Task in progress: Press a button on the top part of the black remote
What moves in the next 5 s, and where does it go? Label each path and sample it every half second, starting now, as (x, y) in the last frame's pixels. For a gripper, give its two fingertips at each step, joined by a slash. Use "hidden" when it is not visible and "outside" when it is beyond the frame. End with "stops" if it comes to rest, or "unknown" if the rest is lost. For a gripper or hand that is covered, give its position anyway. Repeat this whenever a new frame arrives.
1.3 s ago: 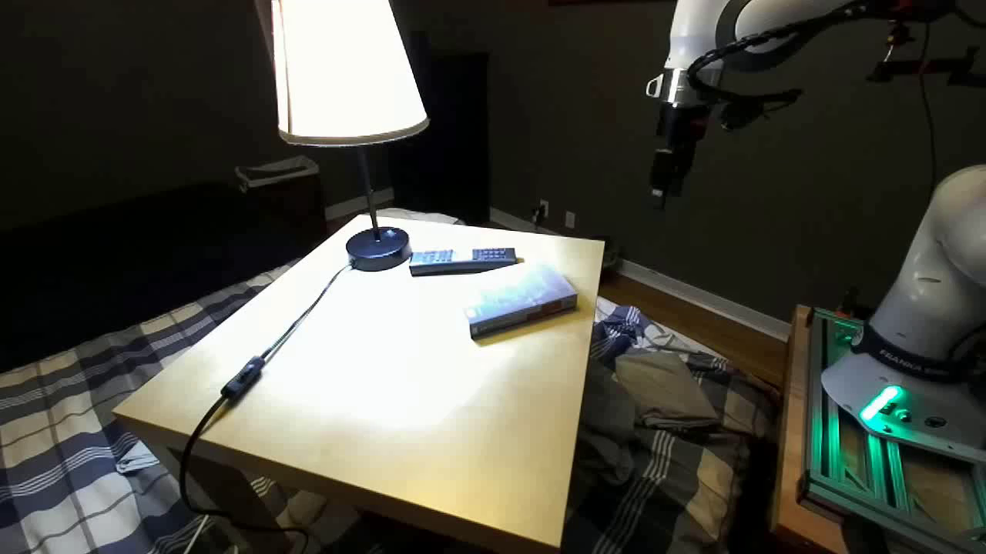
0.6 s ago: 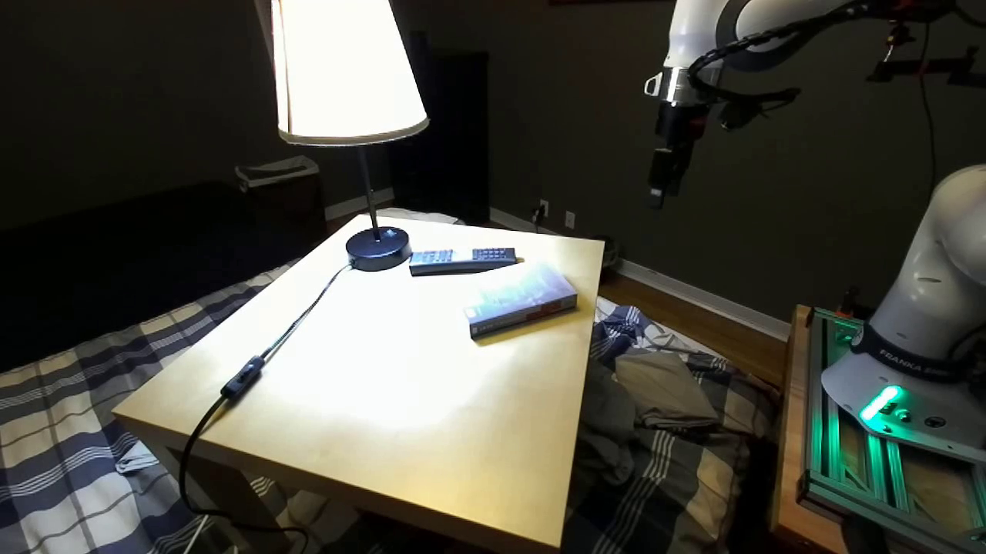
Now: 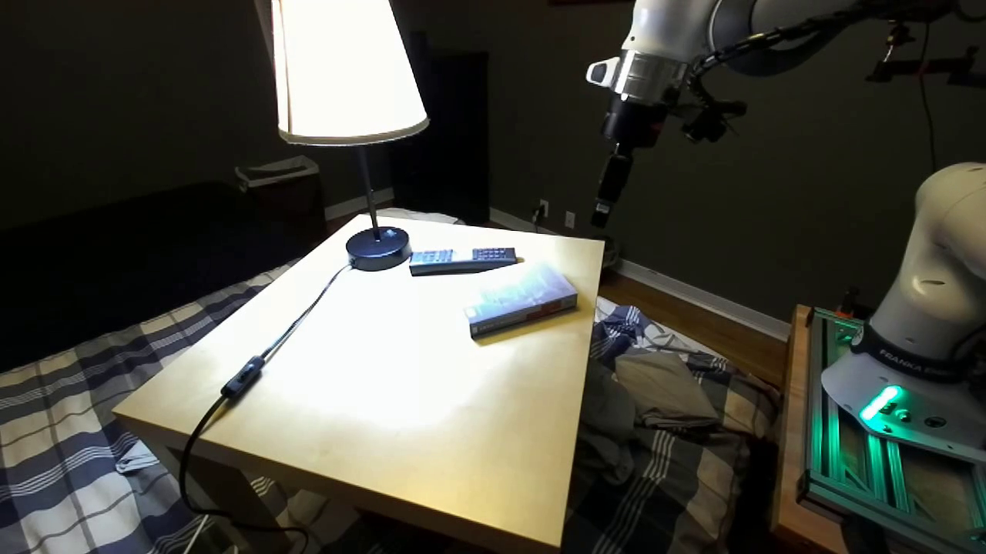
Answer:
gripper: (603, 207)/(598, 226) (510, 207)/(504, 220) (444, 216)/(443, 218) (426, 226)/(426, 226) (428, 237)/(428, 237) (431, 236)/(431, 236) (434, 244)/(434, 244) stops

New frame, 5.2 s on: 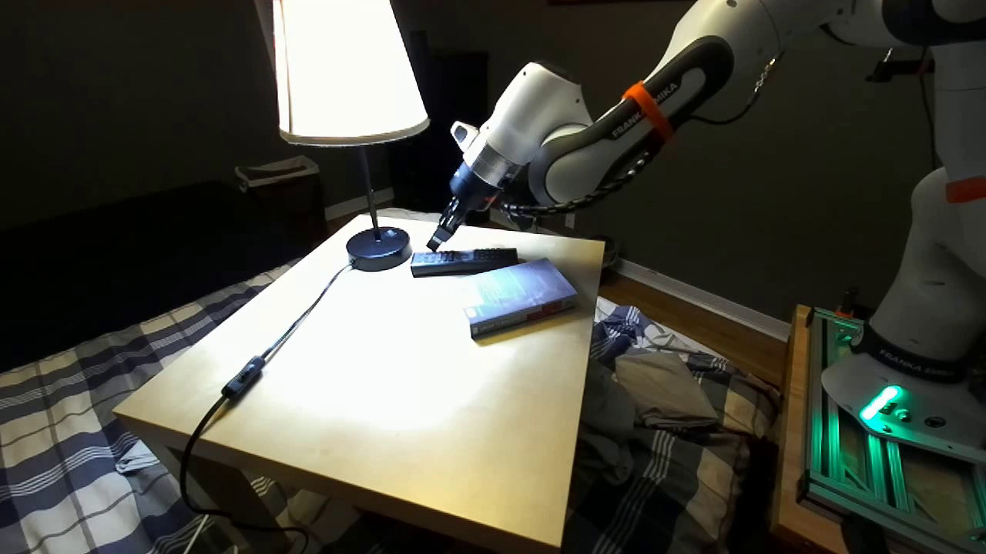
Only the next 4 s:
gripper: (431, 248)/(431, 248) (435, 249)/(435, 249) (441, 251)/(440, 251) (443, 253)/(443, 253) (444, 254)/(444, 254) (444, 258)/(444, 258) (473, 208)/(470, 214) (534, 165)/(532, 178) (561, 146)/(567, 154)

